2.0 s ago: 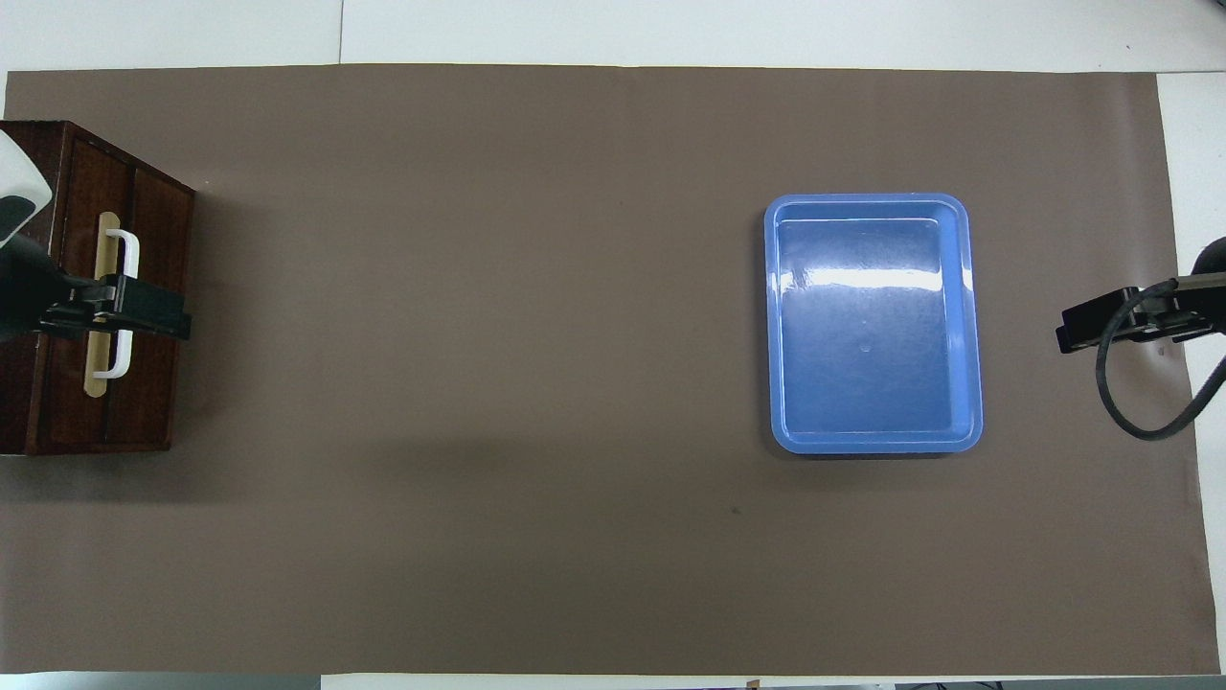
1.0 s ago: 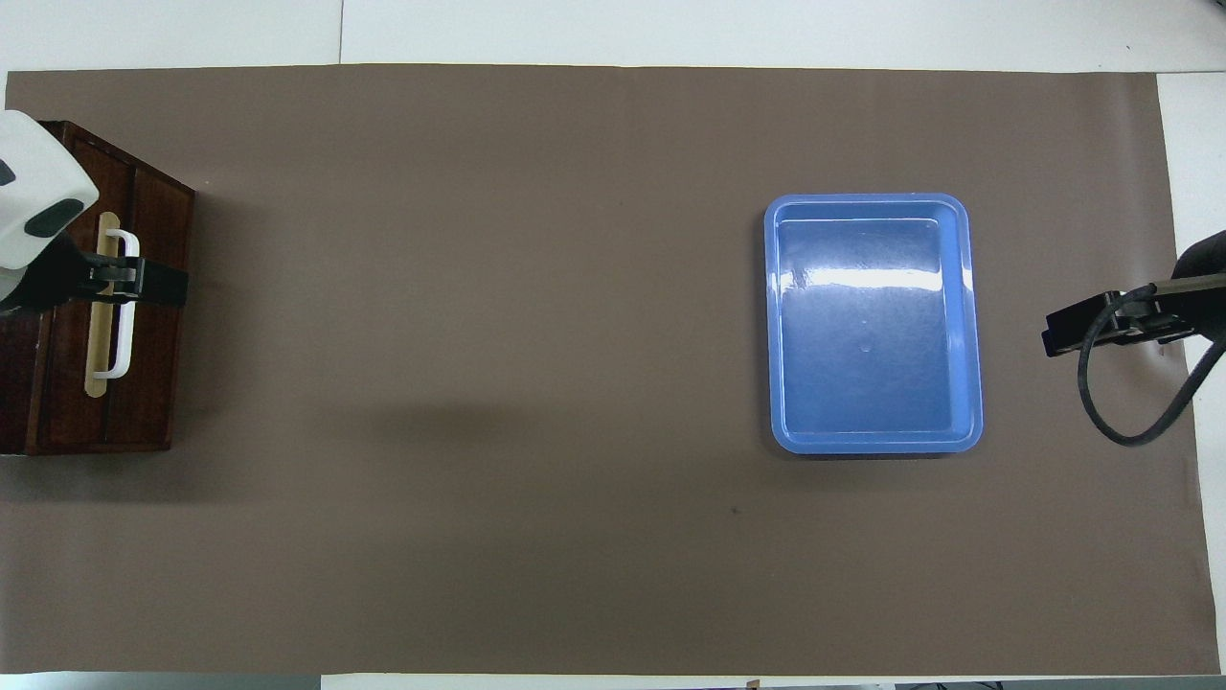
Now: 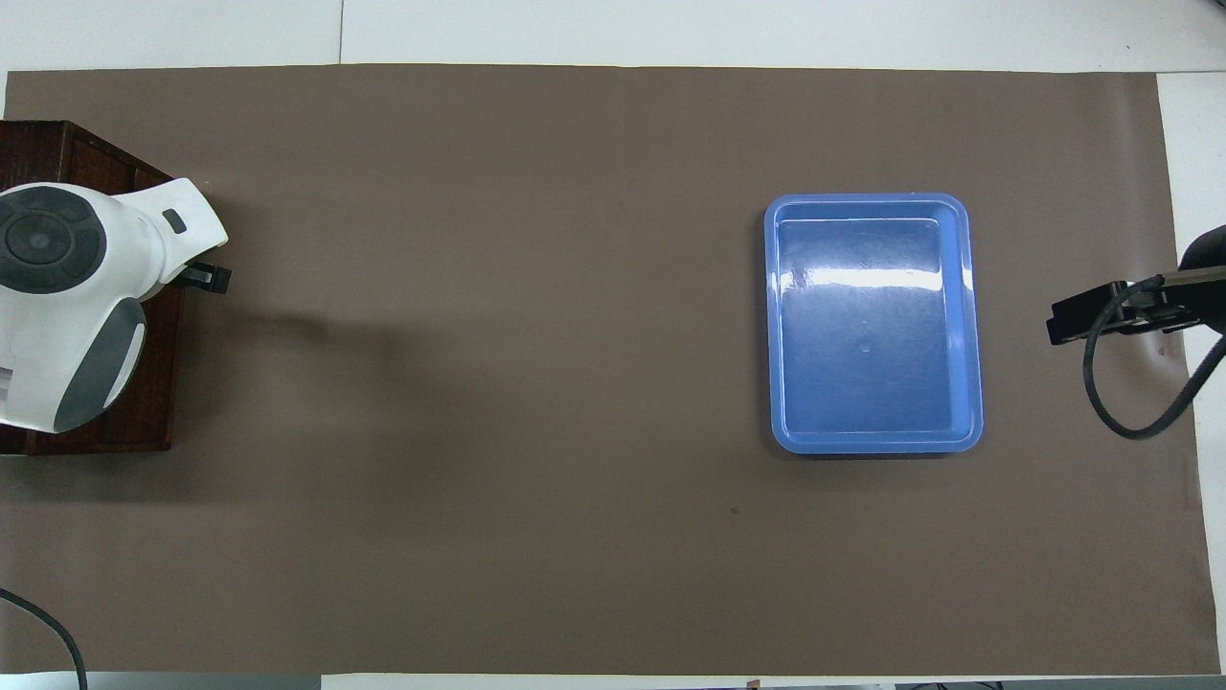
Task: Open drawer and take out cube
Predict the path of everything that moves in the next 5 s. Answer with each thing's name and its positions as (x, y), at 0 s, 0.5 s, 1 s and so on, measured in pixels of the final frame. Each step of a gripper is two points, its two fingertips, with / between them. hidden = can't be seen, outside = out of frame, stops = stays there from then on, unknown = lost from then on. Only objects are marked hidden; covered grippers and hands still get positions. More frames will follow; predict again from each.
wooden drawer with white handle: (54, 289) (68, 289) (124, 289) (151, 289) stops
yellow cube: hidden hidden hidden hidden (171, 316) (171, 316) (171, 316) (171, 316) (139, 282) (273, 283) (441, 302)
robot's left gripper: (200, 271)/(111, 250) (215, 291)/(130, 276) (354, 288)/(274, 283) (362, 271)/(281, 280) (168, 219)/(95, 275) (140, 248)/(120, 328) (144, 270)/(137, 349) (153, 279)/(150, 349) (119, 251)/(119, 300) (271, 257)/(277, 311) (411, 275)/(427, 326)
robot's right gripper: (1162, 319)/(1057, 330) (1164, 320)/(1060, 331) (1168, 322)/(1063, 329) (1161, 323)/(1054, 325) (1162, 323)/(1057, 324) (1176, 324)/(1070, 322) (1177, 322)/(1071, 320) (1177, 315)/(1071, 313) (1173, 314)/(1067, 313) (1165, 309)/(1065, 304) (1142, 309)/(1044, 307)

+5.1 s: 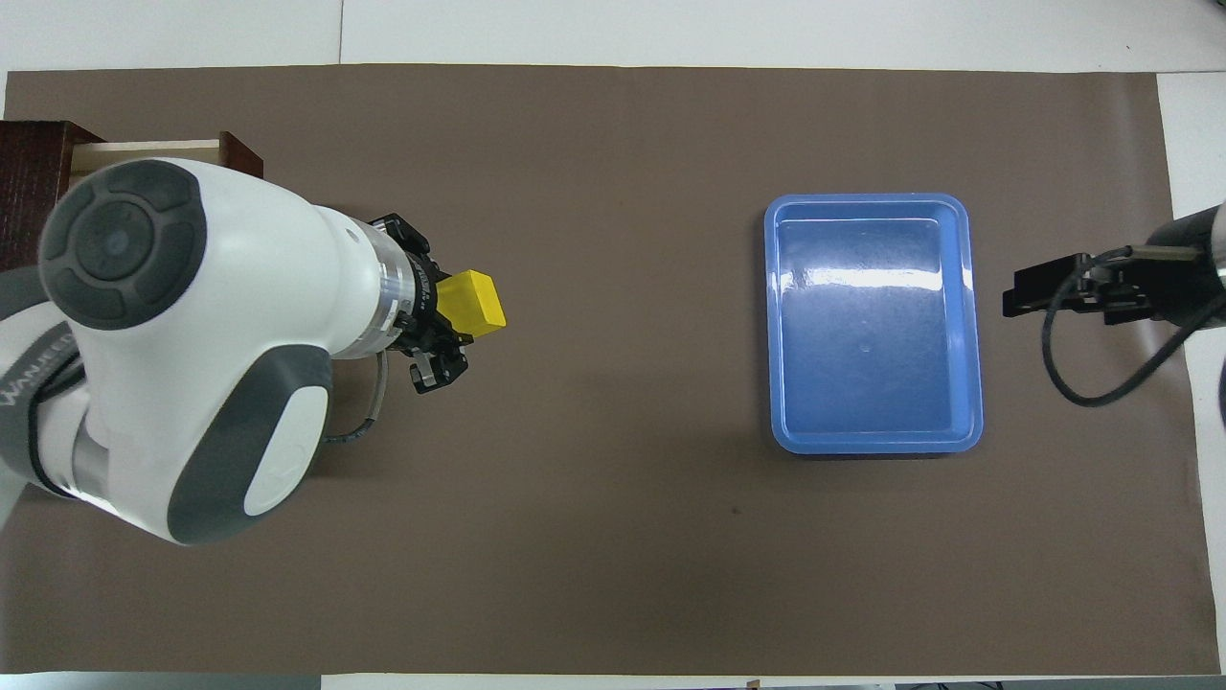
yellow cube: (469, 305) (507, 307) (506, 303) (520, 316) (532, 333) (536, 337) (536, 337) (535, 332) (562, 295) (703, 232) (771, 254)
robot's left gripper: (439, 281)/(456, 332) (482, 285)/(500, 335) (480, 282)/(498, 331) (487, 288)/(504, 337) (510, 315)/(524, 361) (510, 316)/(524, 362) (510, 316)/(525, 363) (509, 312)/(525, 361) (403, 249)/(432, 329) (295, 258)/(302, 337) (208, 249)/(209, 328)
robot's right gripper: (1108, 310)/(1013, 303) (902, 366)/(832, 330) (721, 392)/(673, 332) (623, 382)/(589, 309) (578, 369)/(550, 292) (554, 383)/(526, 306) (545, 368)/(528, 316) (543, 360)/(529, 314) (572, 322)/(561, 274) (699, 262)/(697, 217) (770, 281)/(768, 240)

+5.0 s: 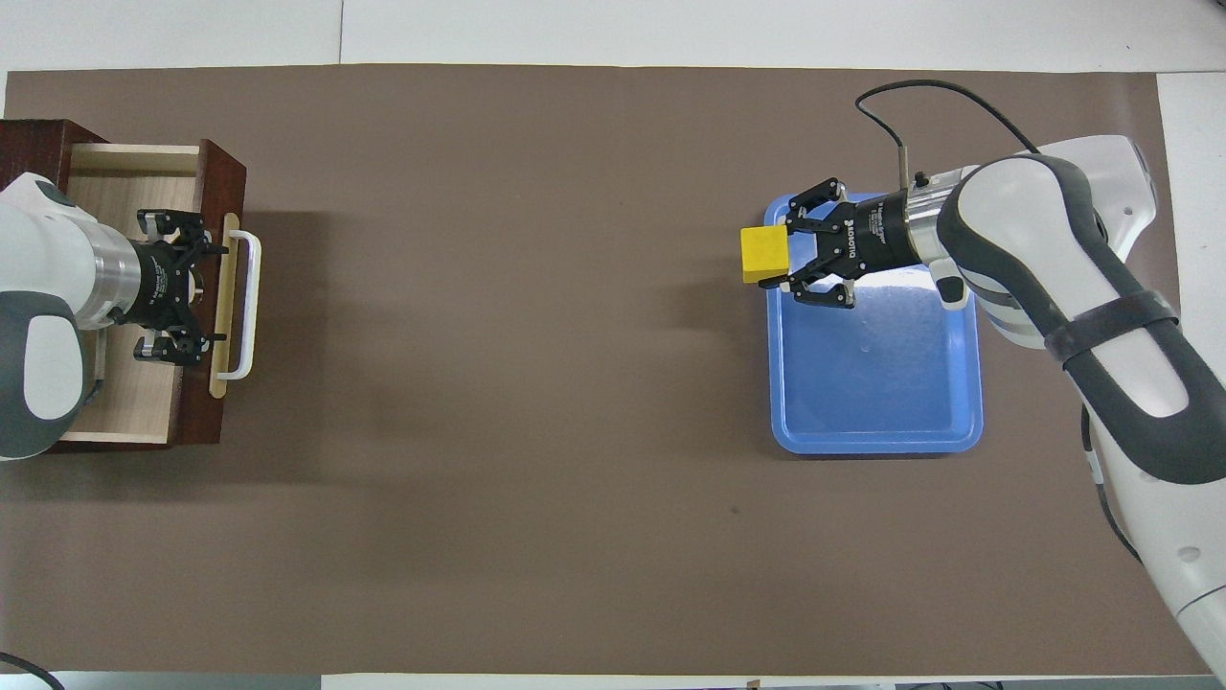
wooden drawer with white handle: (130, 293) (82, 289) (54, 289) stops
yellow cube: (766, 253) (826, 266) (837, 282) (830, 282) stops
robot's left gripper: (214, 249)/(214, 329) (131, 244)/(135, 324) (75, 248)/(82, 328) (69, 227)/(57, 316) (148, 289)/(56, 350) (179, 340)/(74, 355) (165, 338)/(53, 349) stops
robot's right gripper: (764, 281)/(762, 239) (822, 294)/(820, 253) (831, 304)/(828, 264) (821, 303)/(820, 265) (818, 303)/(815, 264) (819, 310)/(815, 244) (838, 293)/(823, 223) (949, 289)/(897, 225) (1092, 273)/(999, 268) (1179, 338)/(1070, 350) (1152, 322)/(1049, 333)

